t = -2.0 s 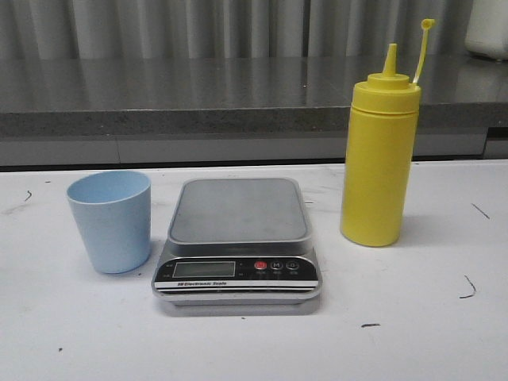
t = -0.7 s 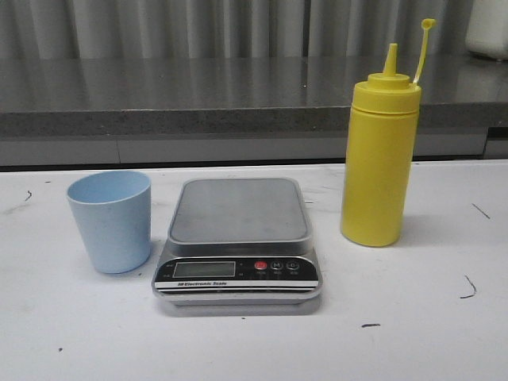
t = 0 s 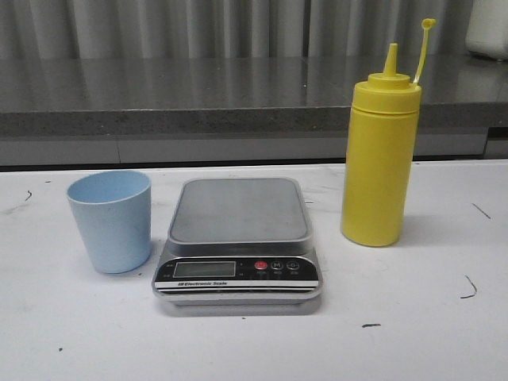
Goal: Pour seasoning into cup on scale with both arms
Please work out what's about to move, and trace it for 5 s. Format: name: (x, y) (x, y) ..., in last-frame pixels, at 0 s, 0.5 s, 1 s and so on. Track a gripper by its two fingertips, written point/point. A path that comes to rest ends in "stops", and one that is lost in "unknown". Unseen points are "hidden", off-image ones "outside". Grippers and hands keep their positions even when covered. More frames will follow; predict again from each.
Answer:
light blue plastic cup: (111, 221) (111, 221) (111, 221) (111, 220) (109, 215) (108, 210) (139, 127) (205, 139) (233, 162) (231, 170) (231, 171)
robot's left gripper: outside outside outside outside/(4, 93) (43, 179)/(87, 182) (67, 197)/(77, 197) (89, 103)/(91, 103) (192, 96)/(194, 96) (195, 143)/(197, 143) (177, 132)/(207, 134) (64, 2)/(100, 2)

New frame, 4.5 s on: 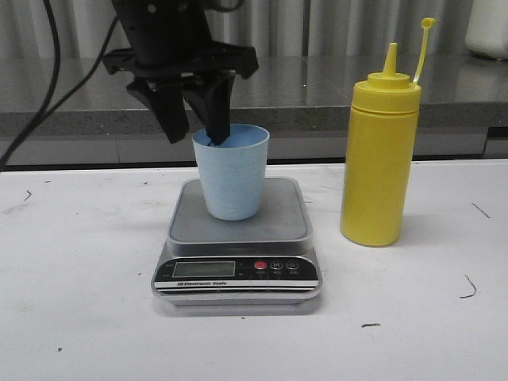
yellow squeeze bottle: (379, 156) (379, 156) (379, 156) (379, 156) (379, 156) (379, 156) (380, 156) (381, 156) (381, 156) (384, 111) (387, 64)
robot's left gripper: (176, 130)/(207, 133) outside outside outside stops
robot's right gripper: outside outside outside outside outside outside (390, 162)/(449, 153) (357, 167)/(411, 162) (345, 180)/(394, 176) (351, 172)/(391, 168) (370, 100)/(407, 81)

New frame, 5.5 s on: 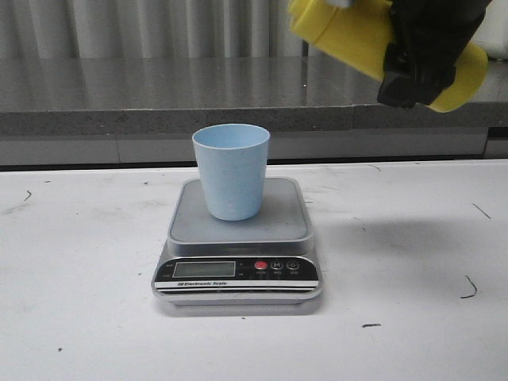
yellow squeeze bottle: (384, 44) (355, 72) (350, 55) (351, 56) (375, 89) (446, 99) (462, 118) (435, 146) stops
robot's right gripper: (388, 85)/(400, 43) (373, 118)/(368, 75) (376, 61)/(354, 20) (371, 72)/(360, 27) (370, 136)/(399, 104) (415, 128)/(457, 114) (427, 147)/(467, 141) (396, 178)/(431, 169) (390, 174)/(433, 163) (435, 180)/(488, 177) outside

